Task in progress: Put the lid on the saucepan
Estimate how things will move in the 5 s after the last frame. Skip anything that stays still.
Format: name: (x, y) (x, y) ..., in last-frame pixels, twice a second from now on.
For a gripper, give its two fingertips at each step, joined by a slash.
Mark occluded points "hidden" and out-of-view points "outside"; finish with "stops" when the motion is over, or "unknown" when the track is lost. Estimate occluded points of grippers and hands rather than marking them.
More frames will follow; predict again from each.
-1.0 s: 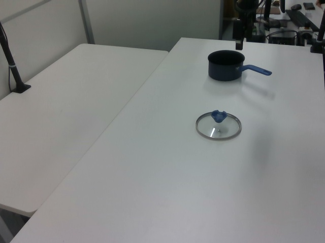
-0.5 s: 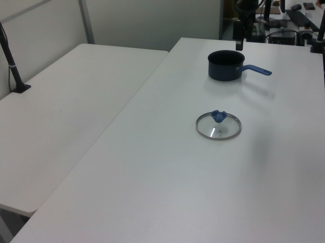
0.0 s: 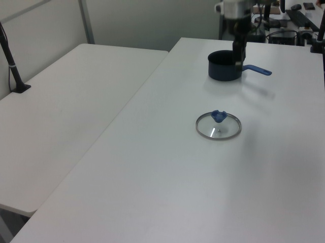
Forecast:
glass lid with blue knob: (218, 125) (218, 125) (218, 125) (217, 125) (217, 121) (213, 95) (220, 58) (223, 49) (224, 50) (226, 54) (225, 56)
gripper: (242, 59)/(239, 71) (226, 95)/(223, 107) (222, 110)/(220, 122) (220, 112)/(217, 123) (218, 114)/(216, 122) (216, 88)/(212, 95) (224, 47)/(219, 53) (227, 40)/(222, 46) (229, 41)/(224, 47) (230, 45)/(225, 51) (232, 46)/(226, 54)

